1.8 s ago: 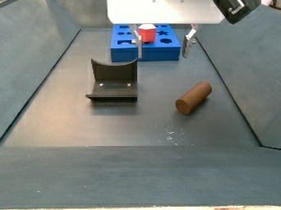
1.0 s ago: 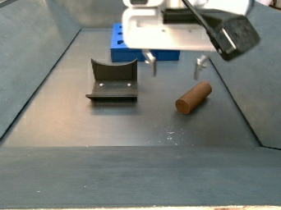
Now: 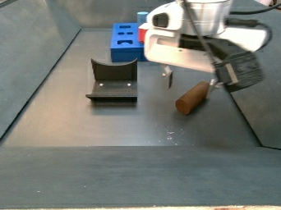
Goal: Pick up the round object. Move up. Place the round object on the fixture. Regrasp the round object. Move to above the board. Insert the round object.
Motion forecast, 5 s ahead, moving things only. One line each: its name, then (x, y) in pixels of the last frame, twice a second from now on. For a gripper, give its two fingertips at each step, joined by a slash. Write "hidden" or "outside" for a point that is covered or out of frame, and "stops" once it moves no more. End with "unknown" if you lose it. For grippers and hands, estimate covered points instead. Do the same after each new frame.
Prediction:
brown cylinder: (194, 97) (194, 97) (194, 97) (194, 97) (194, 97) (192, 97) (191, 96) (192, 95) (193, 84) (195, 72) (200, 55)
gripper: (170, 87)/(204, 95) (168, 87)/(200, 97) (170, 90)/(201, 102) (171, 96)/(201, 109) (172, 99)/(201, 112) (180, 102)/(193, 108) (178, 101)/(191, 107) (179, 100)/(192, 106) (181, 89)/(194, 95) (183, 77)/(197, 83) (185, 61)/(201, 68)

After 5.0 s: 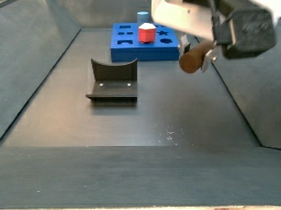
brown cylinder: (200, 55) (205, 36) (187, 28) (170, 19) (153, 11) (140, 15) (129, 17) (120, 17) (114, 20) (113, 37) (113, 60)
gripper: (185, 61)/(201, 68) (190, 42)/(208, 48) (180, 29)/(198, 33) (159, 23)/(177, 25) (142, 21)/(159, 22) (128, 26)/(146, 27) (118, 28)/(136, 28) (110, 27)/(128, 27) (103, 28)/(121, 27) (105, 52)/(122, 52) (105, 73)/(120, 73)

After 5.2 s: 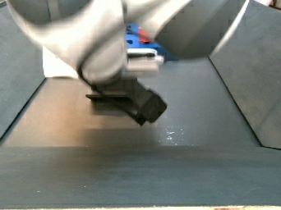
brown cylinder: (114, 67) (114, 74) stops
gripper: (106, 80)/(120, 80) (96, 82)/(127, 81) (91, 63)/(126, 63) (88, 44)/(125, 43) (90, 8)/(127, 6) (92, 6)/(128, 3) (92, 8)/(128, 4) stops

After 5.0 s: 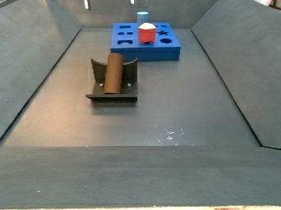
brown cylinder: (114, 74) (114, 74) (114, 74) (114, 74) (114, 74) (114, 74) (114, 74) (116, 70) (122, 61) (128, 41) (135, 12)
gripper: (91, 9)/(130, 5) (91, 7)/(130, 5) (92, 6)/(131, 5) (91, 5)/(131, 3) (95, 22)/(133, 19) (98, 46)/(133, 44) (100, 64)/(132, 62) (110, 74)/(124, 73) (115, 65)/(129, 63) (122, 37)/(136, 36) (127, 7)/(142, 7)

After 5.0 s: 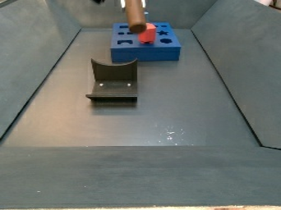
brown cylinder: (135, 12) (139, 0) hidden hidden hidden hidden hidden hidden hidden (151, 5) (146, 12)
gripper: (127, 7)/(142, 7) outside outside outside outside outside outside outside outside (143, 3)/(153, 3) (139, 12)/(149, 12)

